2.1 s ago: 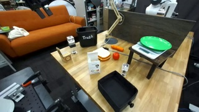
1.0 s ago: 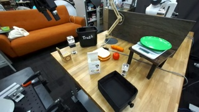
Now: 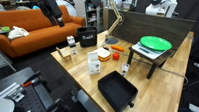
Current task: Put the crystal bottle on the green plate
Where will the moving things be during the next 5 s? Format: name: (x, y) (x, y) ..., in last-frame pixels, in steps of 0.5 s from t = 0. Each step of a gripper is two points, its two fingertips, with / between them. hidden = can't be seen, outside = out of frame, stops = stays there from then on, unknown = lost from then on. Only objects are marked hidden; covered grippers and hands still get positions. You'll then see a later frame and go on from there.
gripper: (62, 25)/(55, 24) (78, 34)/(69, 31) (85, 40)/(74, 35) (88, 39)/(78, 35) (104, 42)/(89, 38) (104, 41)/(89, 38) (116, 43)/(99, 39) (119, 44)/(102, 41) (119, 44)/(102, 41) (124, 46)/(107, 41) (133, 55)/(116, 50)

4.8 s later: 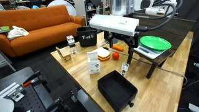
clear crystal bottle: (125, 69) (125, 69) (125, 69) (125, 69) (125, 69) (125, 69) (125, 69) (125, 69) (125, 69) (126, 67) (131, 63)
gripper: (129, 53)/(112, 48) (134, 55)/(117, 51) (132, 55)/(116, 51) (137, 61)/(121, 57) (137, 61)/(121, 57) (134, 59)/(119, 56) (131, 67)/(116, 64) (135, 68)/(121, 65) (129, 72)/(118, 69) (129, 70)/(122, 68) (135, 65)/(128, 63)

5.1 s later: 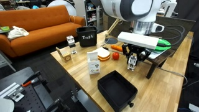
clear crystal bottle: (132, 63) (144, 47) (147, 42) (148, 38) (158, 25) (161, 24) (161, 24) (153, 23) (146, 33) (148, 34) (150, 35)
gripper: (136, 65)/(129, 63) (149, 50)/(139, 48) (153, 42)/(143, 41) (153, 41)/(143, 40) (165, 29)/(153, 28) (167, 28)/(155, 28) (167, 28)/(155, 28) (158, 27)/(148, 27) (150, 36)/(142, 36) (153, 36)/(145, 35) (154, 37)/(146, 36)

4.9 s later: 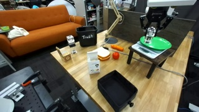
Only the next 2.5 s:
gripper: (154, 37)/(146, 36) (154, 37)/(146, 36) (153, 37)/(146, 37) (156, 37)/(149, 38) (162, 34)/(148, 36) (165, 30)/(149, 33)

